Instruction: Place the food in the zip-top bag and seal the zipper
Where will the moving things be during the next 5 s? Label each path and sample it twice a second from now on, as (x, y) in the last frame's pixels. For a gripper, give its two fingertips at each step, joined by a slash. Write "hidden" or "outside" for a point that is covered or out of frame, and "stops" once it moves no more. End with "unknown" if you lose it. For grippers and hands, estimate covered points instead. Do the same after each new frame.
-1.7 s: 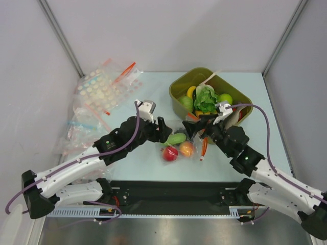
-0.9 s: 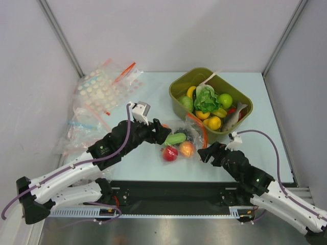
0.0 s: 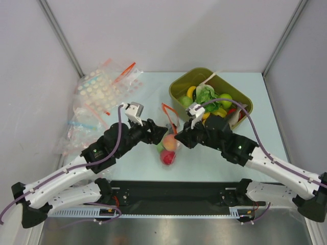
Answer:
clear zip-top bag of toy food with orange zipper: (169, 138) (169, 145) (168, 151) (168, 154) (169, 151) (169, 151) (169, 151) (169, 151) (168, 154) (168, 161) (171, 163)
robot's left gripper: (154, 123)/(167, 128) (145, 121)/(158, 126) (157, 124)/(171, 129) (166, 129)/(168, 130) (166, 128)/(167, 128) (163, 127)/(174, 131) (169, 129)/(169, 129) (162, 126)/(169, 129) (158, 126)/(170, 141) (168, 136)/(173, 157) (176, 144)/(177, 150)
robot's right gripper: (175, 136)/(176, 135) (165, 146)/(165, 145) (169, 153)/(170, 152) (170, 150)/(170, 149) (176, 142)/(177, 141) (177, 141)/(177, 140) (176, 141)/(177, 140) (175, 142)/(176, 141) (171, 153)/(171, 152) (172, 159)/(172, 158) (180, 150)/(180, 149)

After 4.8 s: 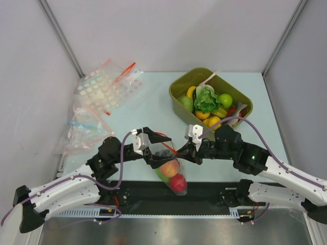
clear zip-top bag of toy food with orange zipper: (171, 164) (172, 161) (174, 158) (173, 152) (172, 147) (171, 146) (170, 146) (170, 148) (171, 151) (169, 157) (168, 162)
robot's left gripper: (172, 140)/(175, 157) (177, 147)/(177, 147) (174, 142)/(174, 142) (170, 138)/(170, 138) (168, 137)/(168, 137) (168, 137)/(168, 137) (168, 138)/(168, 138) (169, 139)/(169, 139) (170, 139)/(170, 139) (166, 131)/(173, 146) (172, 139)/(176, 152)
robot's right gripper: (175, 154)/(176, 153) (180, 149)/(180, 148) (177, 150)/(181, 140) (177, 147)/(183, 135) (181, 141)/(188, 129) (177, 145)/(179, 138) (177, 143)/(182, 132) (175, 142)/(176, 137) (180, 139)/(180, 139) (176, 146)/(176, 146) (174, 156)/(174, 156)

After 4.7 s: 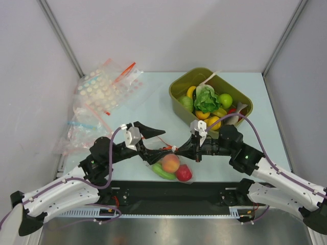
clear zip-top bag of toy food with orange zipper: (168, 160) (169, 164) (169, 164) (171, 167) (170, 168) (172, 169) (175, 167) (185, 162) (210, 145) (211, 146) (200, 143)
robot's left gripper: (166, 132)/(172, 149) (175, 144)/(177, 152) (177, 145)/(178, 151) (178, 143)/(179, 155) (179, 147)/(180, 155) (180, 153)/(180, 154) (182, 151)/(182, 153) (182, 151)/(182, 152) (183, 149)/(183, 151) (182, 143)/(182, 144) (159, 123)/(172, 137)
robot's right gripper: (174, 152)/(174, 152) (174, 156)/(174, 156) (177, 152)/(177, 152) (177, 154)/(177, 154) (175, 158)/(175, 158) (178, 156)/(178, 156) (182, 152)/(182, 152) (195, 142)/(195, 142) (239, 123)/(239, 123) (239, 124)/(239, 124) (236, 116)/(250, 126)

